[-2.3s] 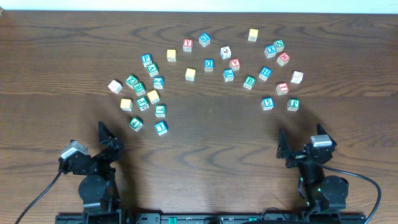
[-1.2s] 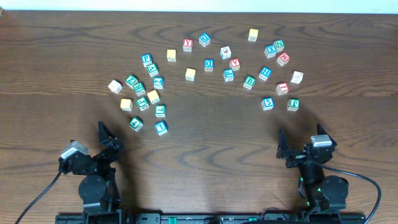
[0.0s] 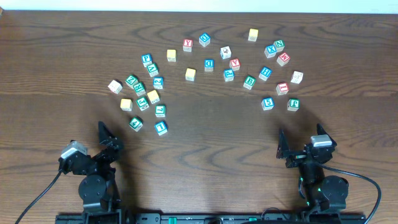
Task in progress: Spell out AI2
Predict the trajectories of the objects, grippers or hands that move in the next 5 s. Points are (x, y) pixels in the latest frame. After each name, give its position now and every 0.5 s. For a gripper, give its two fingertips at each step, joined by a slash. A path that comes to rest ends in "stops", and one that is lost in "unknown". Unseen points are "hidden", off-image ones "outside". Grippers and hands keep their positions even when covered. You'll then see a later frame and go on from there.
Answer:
robot's left gripper: (75, 141)/(100, 124) (75, 141)/(101, 124) (86, 136)/(114, 124) (93, 126)/(123, 118) (100, 112)/(132, 107) (106, 113)/(138, 109) (109, 118)/(140, 114) (105, 117)/(137, 112) (106, 122)/(138, 117) stops
robot's right gripper: (281, 129)/(315, 125) (281, 129)/(315, 125) (281, 129)/(315, 125) (281, 129)/(315, 125) (281, 129)/(315, 125) (283, 128)/(317, 125) (284, 127)/(318, 125) (285, 108)/(321, 103) (283, 96)/(319, 90) (277, 94)/(310, 88) (267, 77)/(297, 68)

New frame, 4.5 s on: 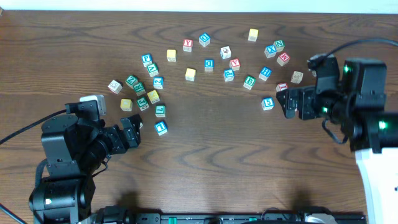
robot's right gripper: (277, 94)/(310, 88) (267, 77)/(297, 68) (247, 57)/(276, 47) (233, 53)/(261, 40) (227, 45)/(249, 35) (222, 57)/(241, 51) (227, 61)/(243, 57) (228, 61)/(240, 58) (229, 67)/(241, 64) (232, 66)/(238, 64) (233, 62)/(239, 61)

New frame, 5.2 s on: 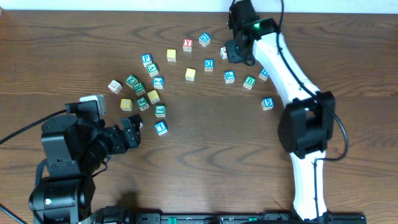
robot's right gripper: (236, 56)/(242, 54) (223, 69)/(229, 67) (205, 94)/(210, 90) (203, 104)/(209, 98) (201, 109)/(210, 98) (202, 107)/(214, 104) (198, 103)/(214, 109) (196, 101)/(211, 109) (197, 99)/(211, 108) (198, 101)/(208, 105) (198, 103)/(206, 103)

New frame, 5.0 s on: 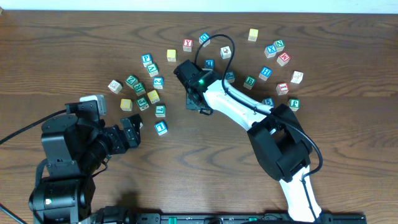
robot's right gripper: (198, 103)/(206, 103) (199, 103)/(203, 99) (199, 102)/(200, 97) (197, 103)/(198, 92) (189, 93)/(192, 79) (195, 65)/(195, 65) (186, 99)/(186, 99) (191, 99)/(191, 99) (195, 101)/(195, 101) (199, 102)/(199, 102) (204, 101)/(204, 101)

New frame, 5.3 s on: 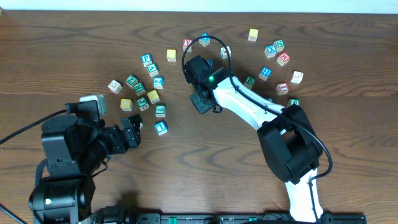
robot's right gripper: (206, 101)/(206, 101) (213, 91)/(213, 91) (218, 94)/(218, 94) (216, 91)/(216, 91) (214, 92)/(214, 92) (210, 94)/(210, 94) (209, 94)/(209, 94) (224, 85)/(227, 85) (280, 81)/(289, 83) (278, 77)/(292, 77) (280, 76)/(292, 75)

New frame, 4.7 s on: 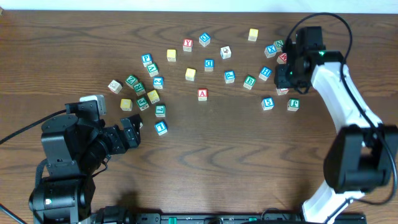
robot's right gripper: (276, 80)/(289, 80) (281, 77)/(293, 76) (280, 81)/(292, 80) (280, 84)/(292, 83) (279, 85)/(291, 83) (278, 85)/(289, 83) (278, 85)/(288, 84) (277, 88)/(287, 87) (279, 89)/(285, 88) (278, 75)/(284, 74) (226, 76)/(231, 71)

